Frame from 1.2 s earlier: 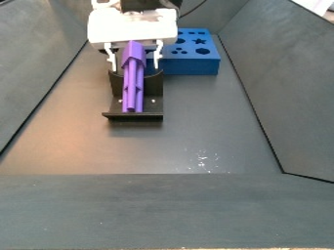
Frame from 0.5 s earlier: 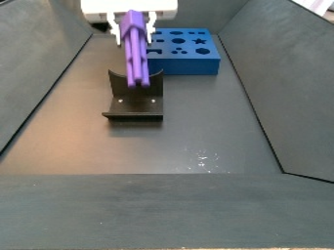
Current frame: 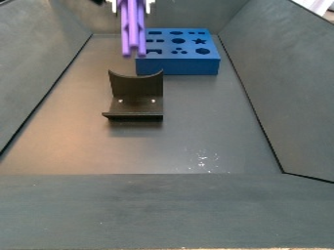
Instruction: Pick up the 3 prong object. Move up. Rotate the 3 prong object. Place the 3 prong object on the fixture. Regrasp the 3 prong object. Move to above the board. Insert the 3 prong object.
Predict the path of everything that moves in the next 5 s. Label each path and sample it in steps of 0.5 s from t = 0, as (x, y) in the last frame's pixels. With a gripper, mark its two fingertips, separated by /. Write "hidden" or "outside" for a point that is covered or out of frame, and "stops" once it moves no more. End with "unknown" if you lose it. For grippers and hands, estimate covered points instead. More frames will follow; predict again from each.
purple three-prong object: (133, 21) (129, 5) hidden hidden hidden hidden (186, 2) (181, 8) (181, 12) (180, 13) (181, 15)
gripper: (124, 15)/(142, 16) outside outside outside outside outside outside outside outside outside outside

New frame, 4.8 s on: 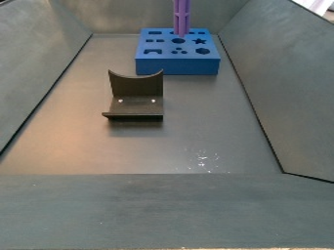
purple three-prong object: (182, 11) (181, 21) (181, 21) (181, 21) (184, 22) (184, 22) (182, 22) (178, 22) (180, 23) (181, 29) (183, 35)
gripper: outside (176, 6)/(189, 7) (178, 6)/(190, 9) (180, 7)/(190, 10) (182, 8)/(191, 11) (186, 7)/(195, 11) (184, 7)/(193, 11) (179, 8)/(188, 12) (181, 8)/(190, 12) (183, 8)/(192, 12) (188, 23)/(196, 27)

